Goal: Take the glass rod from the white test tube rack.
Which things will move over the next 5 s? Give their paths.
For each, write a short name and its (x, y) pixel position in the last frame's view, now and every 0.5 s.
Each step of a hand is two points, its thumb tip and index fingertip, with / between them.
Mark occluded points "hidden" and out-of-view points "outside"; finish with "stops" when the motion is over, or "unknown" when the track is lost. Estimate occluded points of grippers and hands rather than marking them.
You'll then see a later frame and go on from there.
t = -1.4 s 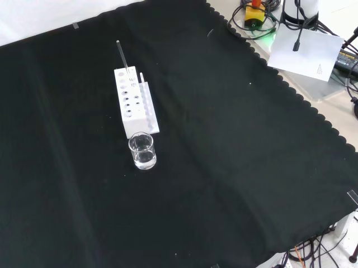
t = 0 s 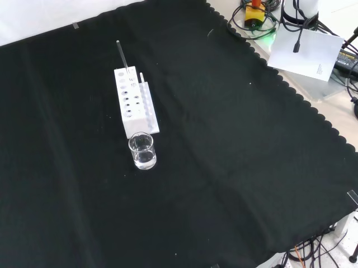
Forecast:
white five-fingered robot hand: outside outside (121, 3)/(78, 0) (117, 11)/(73, 0) (112, 25)/(69, 12) (107, 34)/(68, 24) (115, 39)/(78, 32) (118, 44)/(84, 39) (123, 50)/(92, 47) (125, 50)/(104, 50) (123, 49)/(114, 48)

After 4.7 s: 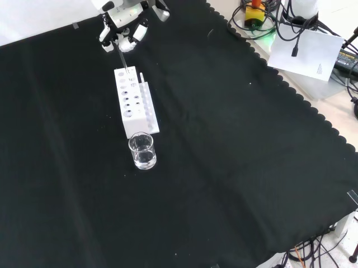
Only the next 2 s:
glass rod: (126, 65) (126, 64) (124, 55) (123, 41) (122, 29)

